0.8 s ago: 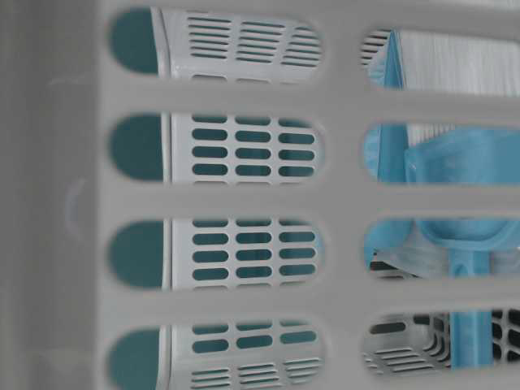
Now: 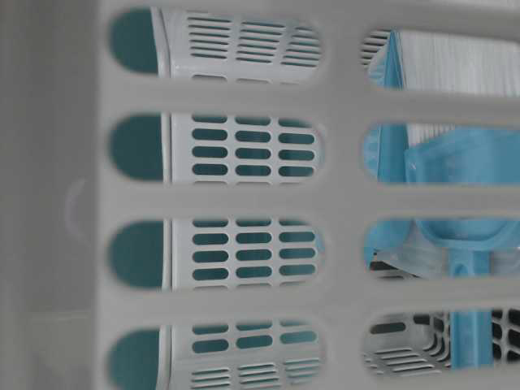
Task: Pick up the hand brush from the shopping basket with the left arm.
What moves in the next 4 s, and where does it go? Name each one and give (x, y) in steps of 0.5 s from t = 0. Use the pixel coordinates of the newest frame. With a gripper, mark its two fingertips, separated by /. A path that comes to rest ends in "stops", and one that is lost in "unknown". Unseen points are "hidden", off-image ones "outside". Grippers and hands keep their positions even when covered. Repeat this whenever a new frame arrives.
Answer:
blue hand brush with dustpan: (466, 172) (466, 172) (466, 172) (466, 172) (466, 172) (466, 174) (417, 172) (120, 175) hidden
black robot gripper: outside outside outside (477, 343)/(451, 350) (506, 333)/(485, 347) (518, 332)/(507, 344) (504, 330)/(498, 340) (245, 331)/(239, 341) outside

